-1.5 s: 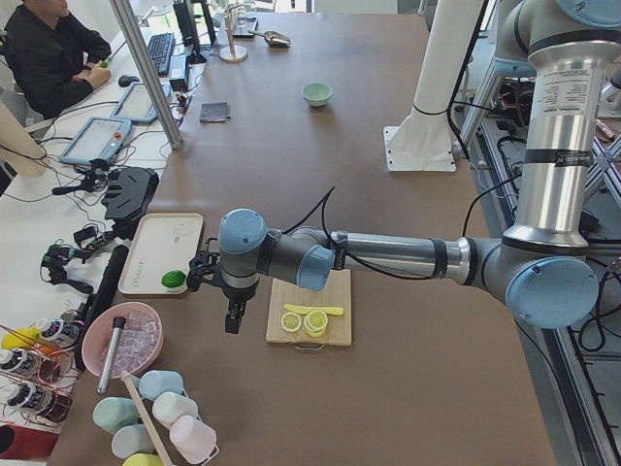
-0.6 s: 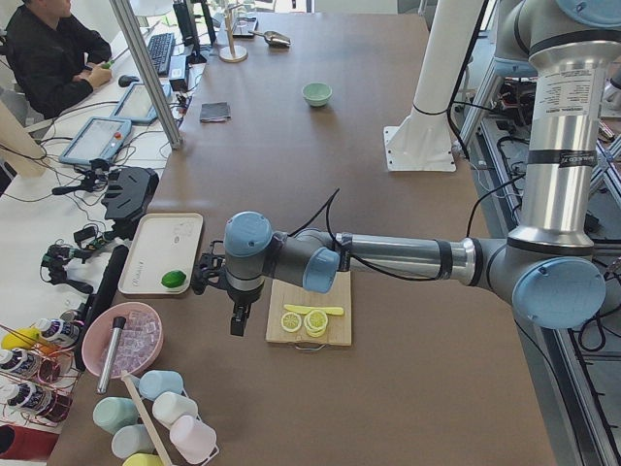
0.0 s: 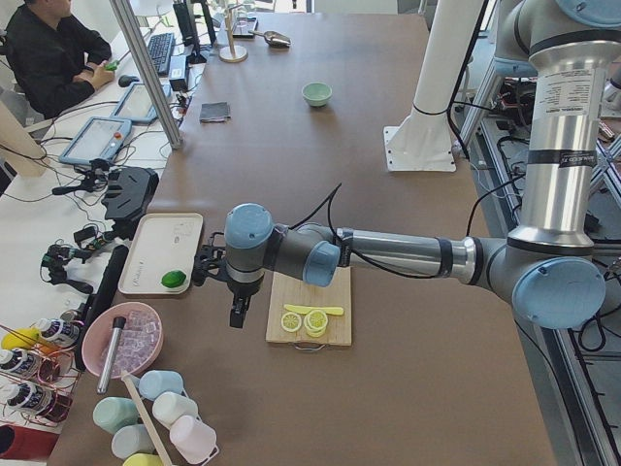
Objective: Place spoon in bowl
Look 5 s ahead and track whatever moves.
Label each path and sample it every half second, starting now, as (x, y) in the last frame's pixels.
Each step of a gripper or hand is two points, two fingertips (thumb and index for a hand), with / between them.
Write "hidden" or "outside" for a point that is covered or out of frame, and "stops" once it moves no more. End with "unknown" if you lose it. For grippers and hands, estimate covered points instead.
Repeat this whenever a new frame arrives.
hand on the right: (87, 65)/(74, 78) (88, 65)/(74, 78) (88, 64)/(74, 78) (88, 64)/(75, 78) (88, 64)/(75, 78) (88, 64)/(75, 78) (85, 53)/(73, 62) (78, 28)/(70, 28) (73, 10)/(67, 2) (68, 12)/(64, 4) (64, 15)/(60, 5)
robot's left gripper: (239, 323)/(248, 289) (240, 320)/(249, 286) (240, 320)/(249, 286) (238, 315)/(248, 282) (224, 292)/(237, 261) (226, 276)/(238, 247) (228, 257)/(240, 230) (229, 253)/(241, 226) stops
robot's right gripper: (294, 11)/(295, 4) (294, 11)/(294, 4) (293, 11)/(293, 4) (292, 11)/(292, 3) (286, 14)/(283, 7) (283, 27)/(280, 20) (284, 49)/(284, 44) (295, 69)/(294, 64) (312, 88)/(309, 81) (318, 94)/(316, 88) (317, 91)/(316, 91)

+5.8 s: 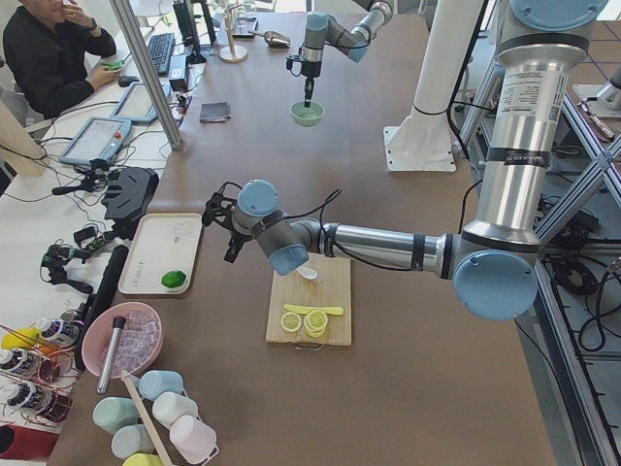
light green bowl: (307, 114) (304, 132) (304, 136) stops
white spoon: (299, 267) (299, 267) (299, 267) (299, 267) (299, 267) (299, 267) (299, 267) (299, 267) (299, 267) (293, 256) (279, 227)
robot's left gripper: (230, 255)/(242, 229) (231, 257)/(243, 230) (238, 246)/(249, 220) (266, 233)/(277, 211) (274, 251)/(288, 230) (280, 265)/(296, 246) (281, 269)/(295, 253) (282, 270)/(294, 256) (283, 270)/(292, 258) (286, 263)/(289, 259) (277, 241)/(280, 238)
robot's right gripper: (305, 109)/(305, 109) (302, 127)/(302, 126) (303, 129)/(303, 128) (303, 131)/(303, 125) (296, 121)/(297, 112) (286, 107)/(288, 99) (282, 102)/(283, 94) (282, 102)/(283, 93) (281, 101)/(282, 92) (279, 99)/(281, 91) (276, 93)/(279, 86)

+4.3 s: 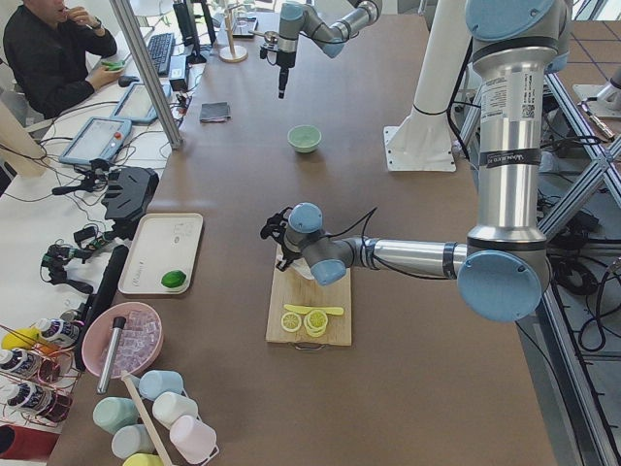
white spoon: (299, 267) (285, 238) (270, 208) (269, 167) (286, 151) (303, 134) (300, 135) stops
robot's left gripper: (285, 266)/(290, 261) (284, 254)/(287, 250) (262, 209)/(264, 205) (260, 154)/(261, 151) (283, 139)/(284, 136) (296, 137)/(297, 134) (293, 134)/(294, 131) (278, 139)/(282, 124) (248, 169)/(261, 154) (223, 223)/(238, 204) (214, 295)/(227, 265)
robot's right gripper: (280, 100)/(281, 91) (278, 96)/(280, 88) (275, 89)/(277, 81) (274, 77)/(273, 69) (271, 65)/(269, 56) (272, 62)/(270, 53) (272, 61)/(270, 52) (271, 59)/(269, 49) (272, 45)/(268, 34) (278, 17)/(276, 7) (285, 5)/outside

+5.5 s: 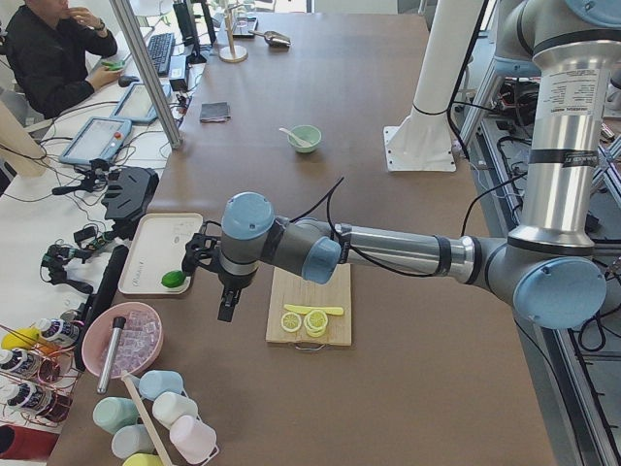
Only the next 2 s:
robot's left gripper: (226, 316)/(237, 282) (248, 328)/(256, 293) stops
robot's right gripper: (289, 3)/outside (291, 8)/(293, 0) (293, 11)/(294, 3) stops

